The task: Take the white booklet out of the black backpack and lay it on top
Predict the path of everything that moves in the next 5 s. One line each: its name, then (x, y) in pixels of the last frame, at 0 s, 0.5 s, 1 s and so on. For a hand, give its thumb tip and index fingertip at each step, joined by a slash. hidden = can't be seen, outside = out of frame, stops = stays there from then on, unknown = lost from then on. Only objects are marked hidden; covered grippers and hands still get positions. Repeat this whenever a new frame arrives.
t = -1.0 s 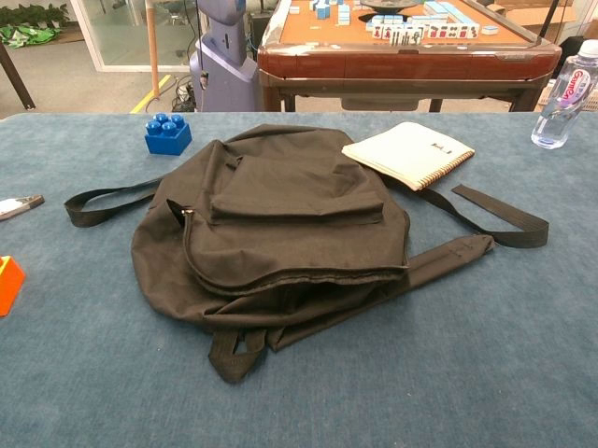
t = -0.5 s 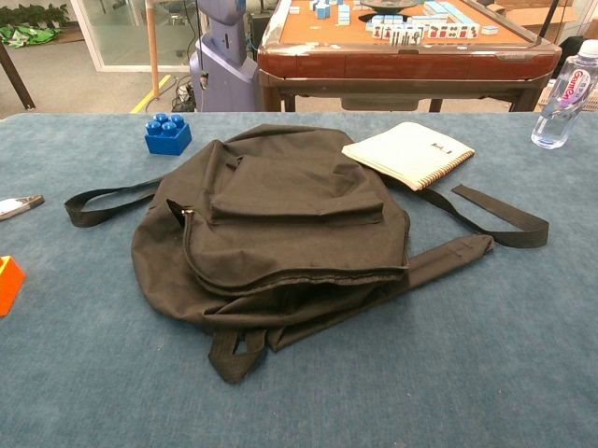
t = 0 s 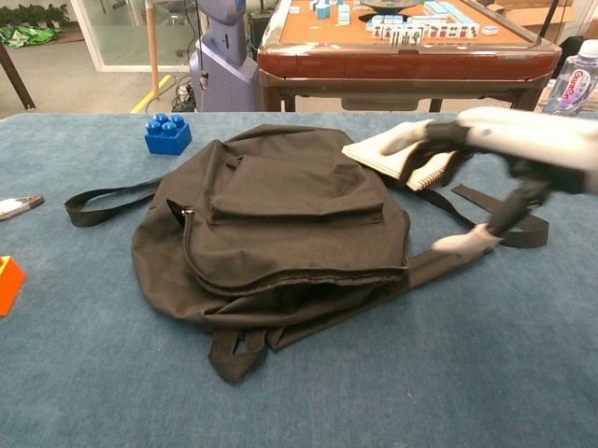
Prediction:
black backpack: (275, 235) (275, 235) (274, 235) (266, 243) (262, 249) (262, 246) (263, 242) stops
white booklet with yellow stripe: hidden hidden (292, 227) (283, 236) (275, 246) stops
left robot hand: outside outside outside outside outside (93, 154)/(131, 91) (183, 195)/(212, 147) (258, 254)/(285, 212) (248, 286)/(284, 238) (224, 287)/(268, 236) (225, 286)/(270, 234)
right robot hand: (435, 246)/(382, 152) (335, 293)/(284, 208) (319, 240)/(288, 222) (301, 179)/(292, 172) (291, 153)/(286, 144) (298, 128)/(294, 121) (309, 117)/(305, 110) (314, 116)/(310, 109) (311, 119)/(307, 112) (312, 123)/(308, 115) (329, 121)/(325, 113)

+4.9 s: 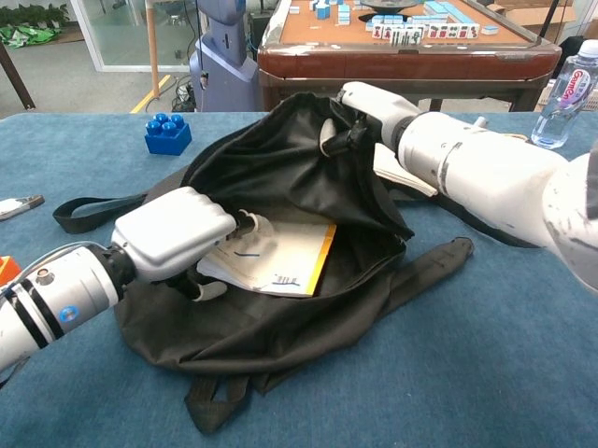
black backpack: (266, 241) (269, 239) (275, 233) (277, 229) (275, 220) (275, 218) (273, 223) (271, 230) (269, 247) stops
white booklet with yellow stripe: (273, 247) (274, 244) (277, 238) (281, 234) (286, 217) (269, 180) (220, 124) (154, 61) (136, 62) (176, 147) (195, 211)
left robot hand: (224, 287)/(269, 234) (230, 282)/(272, 231) (236, 271)/(264, 235) (245, 256)/(263, 231) (257, 230)/(256, 219) (240, 175)/(237, 168) (192, 98)/(188, 79) outside outside (197, 117)/(194, 94) (183, 78)/(205, 108)
right robot hand: (329, 120)/(325, 113) (330, 122)/(326, 115) (337, 120)/(334, 114) (349, 116)/(347, 109) (356, 100)/(353, 95) (359, 98)/(357, 93) (363, 111)/(362, 105) (352, 140)/(347, 126) (332, 212)/(298, 171) (418, 137)/(372, 91) (523, 76)/(484, 35)

